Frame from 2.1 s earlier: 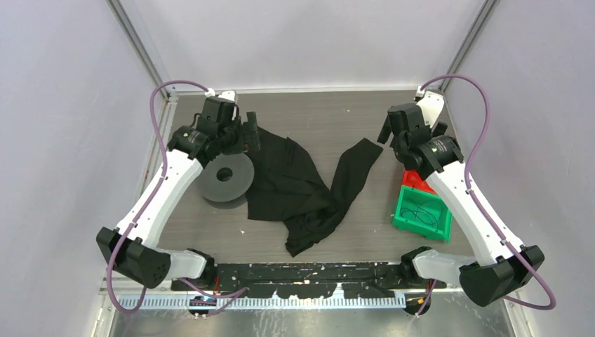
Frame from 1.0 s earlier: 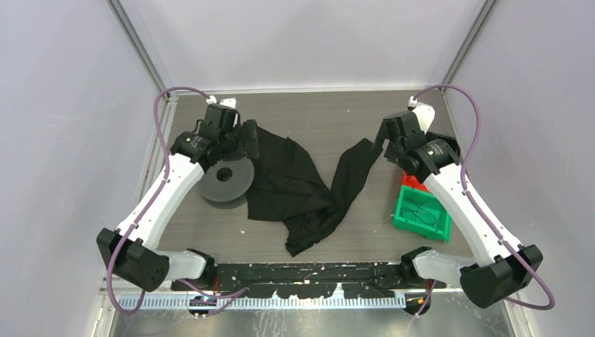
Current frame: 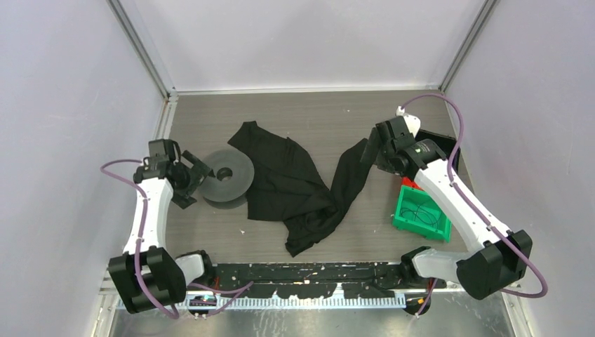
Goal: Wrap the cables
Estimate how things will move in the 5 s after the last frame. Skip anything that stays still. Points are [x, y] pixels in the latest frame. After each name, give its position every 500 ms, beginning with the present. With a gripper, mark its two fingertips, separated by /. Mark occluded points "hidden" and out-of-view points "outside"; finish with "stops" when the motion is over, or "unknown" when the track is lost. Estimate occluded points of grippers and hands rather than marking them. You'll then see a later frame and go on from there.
gray spool: [226, 177] [226, 177] [228, 172] [223, 161] [234, 114] [241, 111] [276, 125] [326, 149] [362, 163] [358, 157] [351, 153]
black cloth: [299, 186] [299, 186] [299, 186] [299, 186] [299, 186] [297, 186] [290, 184] stops
robot's left gripper: [196, 200]/[213, 176] [217, 206]/[227, 185] [224, 189]/[229, 177] [221, 164]/[221, 164] [232, 123]/[233, 123] [242, 120]/[242, 120] [276, 136]/[276, 136] [328, 152]/[328, 152] [366, 169]/[366, 170] [351, 165]/[352, 165] [346, 163]/[347, 163]
robot's right gripper: [369, 159]/[397, 169] [363, 160]/[391, 169] [362, 160]/[389, 169] [360, 160]/[387, 169] [329, 185]/[355, 191] [302, 196]/[325, 202] [317, 174]/[344, 174] [405, 148]/[436, 162] [419, 147]/[451, 164] [420, 149]/[452, 166] [420, 158]/[450, 174]

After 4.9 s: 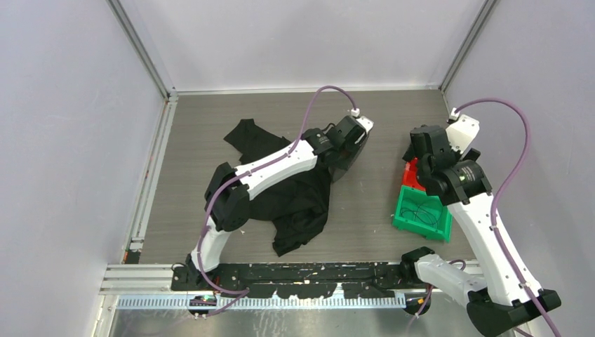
thin purple cable: [420, 215] [420, 215] [420, 215] [420, 215] [420, 215] [417, 211] [420, 207] [420, 196] [393, 153] stops
robot's left gripper: [344, 162]/[345, 163] [349, 165]/[353, 168] [346, 164]/[358, 173] [345, 153]/[358, 163] [322, 138]/[337, 147] [309, 138]/[325, 147] [309, 138]/[325, 146] [306, 132]/[321, 139] [335, 140]/[348, 148] [349, 152]/[360, 159] [369, 157]/[380, 169]
robot's right gripper: [420, 153]/[452, 169] [418, 167]/[448, 183] [420, 168]/[450, 184] [422, 177]/[449, 195] [411, 195]/[427, 210] [405, 209]/[412, 217] [425, 184]/[425, 184] [435, 161]/[435, 161] [404, 129]/[404, 129] [403, 118]/[403, 118] [407, 115]/[407, 115]

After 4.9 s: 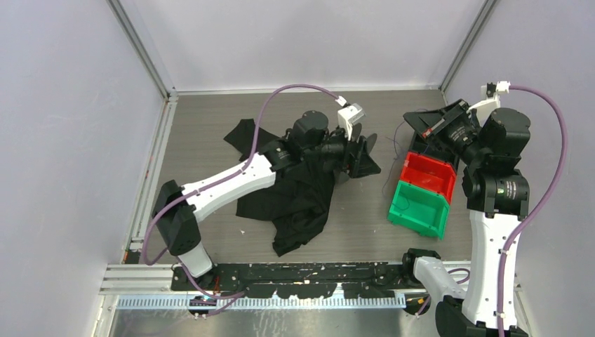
thin purple cable: [394, 153] [394, 154] [392, 156] [384, 170] [379, 161] [376, 171] [374, 177] [374, 177] [386, 190] [379, 185] [378, 184]
robot's left gripper: [368, 157]/[379, 168] [386, 164]/[398, 181] [395, 154]/[400, 161] [395, 156]/[396, 156] [387, 128]/[387, 128] [379, 130]/[379, 130] [380, 128]/[380, 128] [380, 128]/[380, 128] [356, 131]/[373, 122] [312, 123]/[336, 128] [315, 139]/[335, 148]
robot's right gripper: [407, 115]/[407, 115] [406, 115]/[406, 115] [405, 117]/[405, 117] [425, 128]/[443, 147] [420, 148]/[445, 165] [388, 157]/[408, 160] [381, 160]/[398, 157] [389, 148]/[390, 148] [432, 142]/[432, 142] [378, 131]/[378, 131] [365, 125]/[365, 126]

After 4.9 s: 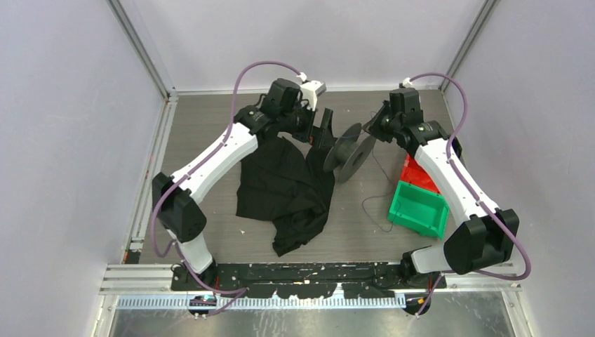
robot's left gripper: [313, 134]/[335, 143] [318, 136]/[337, 147] [325, 129]/[342, 141] [328, 134]/[343, 145] [326, 147]/[339, 157] [330, 137]/[342, 146] stops
robot's right gripper: [365, 128]/[365, 129] [367, 118]/[367, 118] [359, 121]/[359, 121] [351, 122]/[351, 122] [348, 126]/[348, 126] [346, 126]/[346, 126] [345, 127]/[346, 127] [350, 132]/[350, 132] [351, 131]/[351, 131] [351, 130]/[351, 130] [348, 124]/[348, 124]

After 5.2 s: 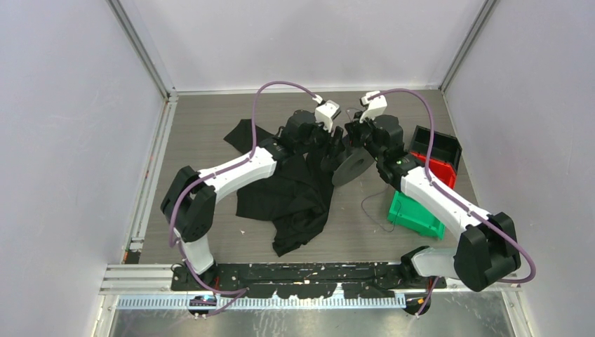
gray spool: [348, 160] [348, 160] [348, 160] [348, 162] [337, 163] [307, 161] [292, 165] [306, 160] [309, 157] [303, 155] [295, 151]
thin purple cable: [374, 185] [374, 185] [374, 185] [374, 185] [371, 184] [360, 182] [340, 188] [341, 187] [343, 187] [352, 181] [370, 168]
robot's left gripper: [331, 139]/[344, 147] [333, 140]/[345, 147] [337, 142]/[344, 146] [341, 144]/[341, 145] [335, 144]/[336, 144] [292, 139]/[292, 139] [280, 144]/[280, 144] [291, 135]/[292, 136] [293, 133]/[293, 133] [287, 140]/[288, 141] [281, 132]/[281, 132]
robot's right gripper: [347, 125]/[347, 125] [346, 125]/[346, 125] [345, 127]/[345, 127] [345, 127]/[345, 127] [344, 127]/[366, 124] [359, 141]/[386, 141] [333, 171]/[354, 165] [313, 173]/[328, 164] [311, 171]/[312, 170] [357, 147]/[358, 147] [380, 167]/[381, 167]

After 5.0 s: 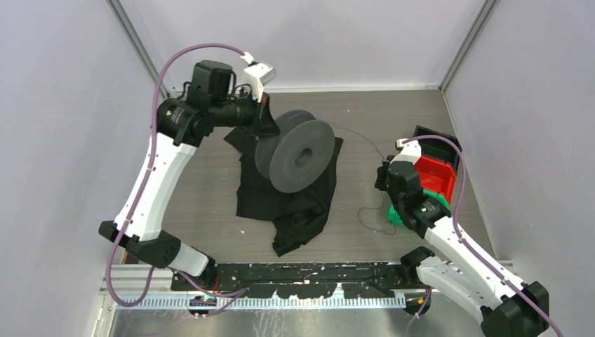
gray spool: [295, 151] [289, 120] [279, 94] [289, 109] [297, 123] [297, 121] [296, 128] [295, 139] [292, 140] [288, 124] [287, 110]
thin purple cable: [371, 168] [360, 177] [320, 179] [323, 182] [324, 183] [314, 183] [318, 176] [316, 165] [328, 161] [327, 159] [320, 158]
robot's left gripper: [279, 129]/[279, 130] [265, 108]/[265, 108] [258, 93]/[259, 93] [272, 103]/[273, 103] [281, 112]/[282, 112] [283, 108]/[283, 108] [281, 114]/[282, 115] [283, 125]/[283, 125] [277, 125]/[277, 126] [268, 101]/[268, 101] [264, 93]/[264, 94]
robot's right gripper: [380, 170]/[380, 170] [357, 176]/[358, 176] [308, 187]/[308, 187] [294, 167]/[294, 166] [291, 142]/[292, 142] [271, 142]/[272, 142] [290, 126]/[292, 125] [318, 105]/[321, 105] [326, 120]/[330, 122] [339, 136]/[356, 137] [335, 174]/[352, 171]

